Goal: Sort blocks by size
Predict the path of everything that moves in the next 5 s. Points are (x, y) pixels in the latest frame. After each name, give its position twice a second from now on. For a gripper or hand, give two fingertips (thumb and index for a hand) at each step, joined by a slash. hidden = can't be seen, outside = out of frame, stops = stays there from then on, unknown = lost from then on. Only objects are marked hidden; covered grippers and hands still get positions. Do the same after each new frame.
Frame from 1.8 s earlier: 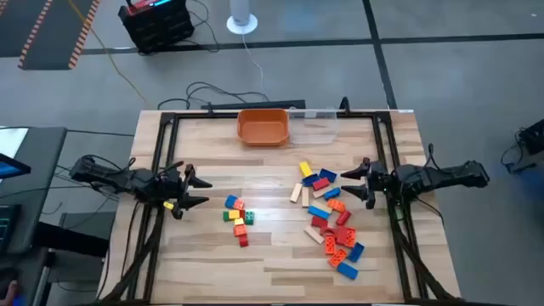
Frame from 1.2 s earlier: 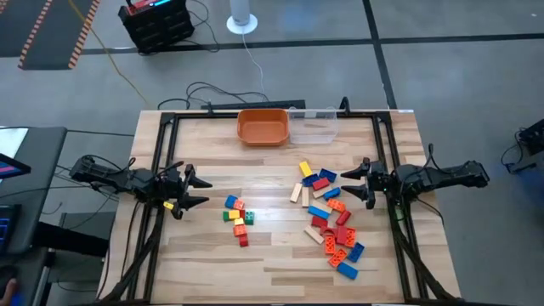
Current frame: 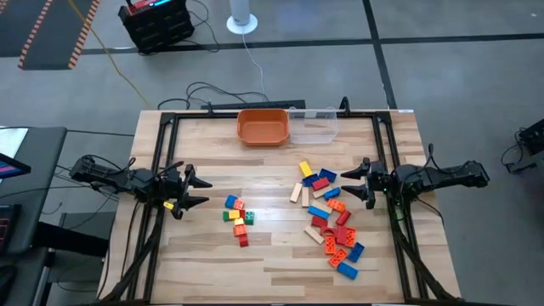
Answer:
robot's left gripper: (213, 188)/(210, 200) (212, 186)/(209, 198) (213, 188)/(210, 199) (206, 159)/(209, 167) (208, 155)/(213, 165) (220, 161)/(225, 172) (231, 156)/(236, 168) (233, 157)/(238, 169) (231, 160)/(236, 171) stops
robot's right gripper: (341, 188)/(341, 175) (342, 179)/(342, 167) (346, 169)/(345, 158) (331, 176)/(333, 164) (310, 166)/(319, 155) (304, 161)/(312, 150) (300, 171)/(311, 156) (301, 176)/(313, 163) (303, 174)/(307, 168) (301, 135)/(306, 128) (307, 128)/(312, 123)

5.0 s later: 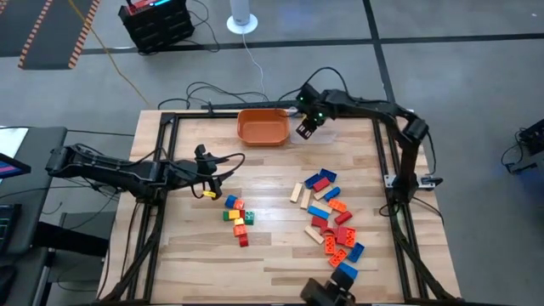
robot's right gripper: (307, 128)/(312, 123) (306, 131)/(313, 122) (288, 171)/(285, 156) (297, 199)/(290, 186) (301, 196)/(293, 185) (300, 195)/(296, 190) (298, 194)/(294, 188) (295, 182)/(293, 177) (288, 194)/(283, 180) (280, 194)/(277, 180) (285, 193)/(283, 179)

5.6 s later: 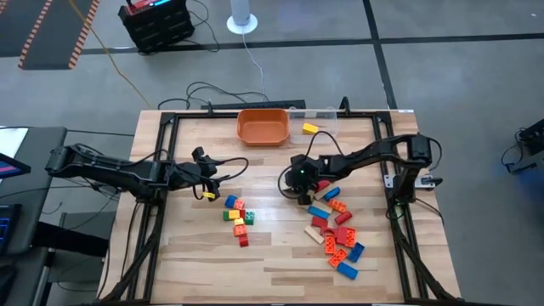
robot's right gripper: (286, 189)/(286, 183) (303, 123)/(306, 116) (305, 128)/(308, 122) (307, 129)/(312, 119) (305, 165)/(305, 153) (307, 188)/(306, 176) (314, 186)/(312, 175) (306, 180)/(304, 171) (309, 174)/(307, 161) stops

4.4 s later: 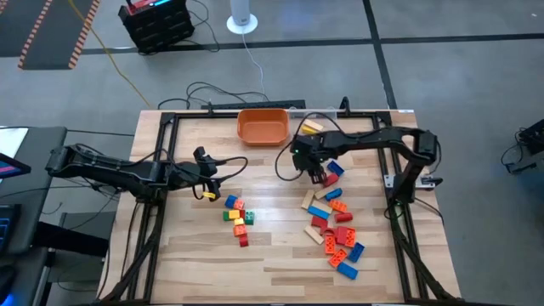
robot's right gripper: (310, 171)/(306, 158) (313, 173)/(309, 161) (315, 173)/(312, 162) (302, 156)/(301, 148) (305, 122)/(308, 114) (307, 126)/(311, 116) (313, 132)/(318, 121) (322, 159)/(327, 149) (331, 166)/(338, 157) (326, 173)/(332, 162) (325, 173)/(330, 162)

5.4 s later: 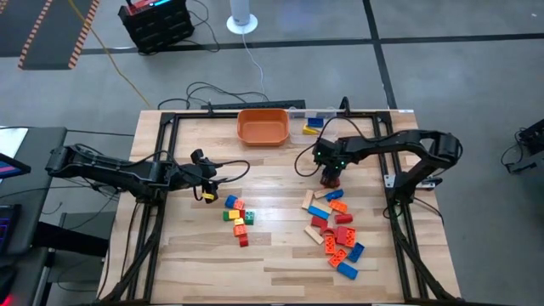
hand on the right: outside outside (348, 301)/(358, 291) (342, 294)/(349, 279) (341, 294)/(349, 279) (339, 301)/(352, 288) outside outside outside outside (320, 299)/(330, 286)
robot's right gripper: (325, 174)/(329, 165) (308, 136)/(312, 128) (312, 124)/(315, 116) (310, 125)/(311, 116) (310, 124)/(311, 112) (310, 140)/(311, 127) (326, 176)/(327, 163) (326, 189)/(326, 176) (327, 186)/(326, 177) (306, 151)/(307, 143) (295, 123)/(297, 115)

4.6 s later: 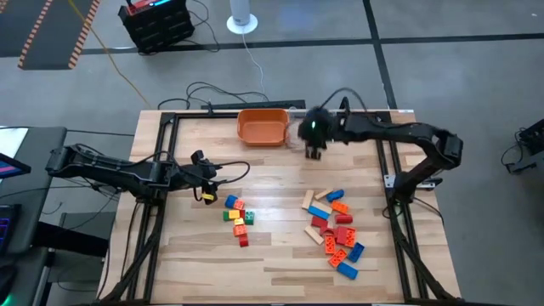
plain wooden block: (324, 194) (324, 194) (324, 194) (324, 194) hidden hidden hidden hidden (314, 167) hidden hidden
hand on the right: outside (320, 299)/(330, 286) outside outside outside outside outside outside outside (335, 303)/(349, 293) (337, 301)/(349, 288)
robot's right gripper: (303, 137)/(304, 128) (291, 123)/(294, 113) (299, 121)/(302, 111) (309, 179)/(306, 168) (315, 194)/(313, 182) (322, 202)/(320, 191) (324, 201)/(322, 190) (325, 197)/(323, 191) (305, 140)/(306, 132) (310, 128)/(311, 121) (305, 125)/(308, 114)

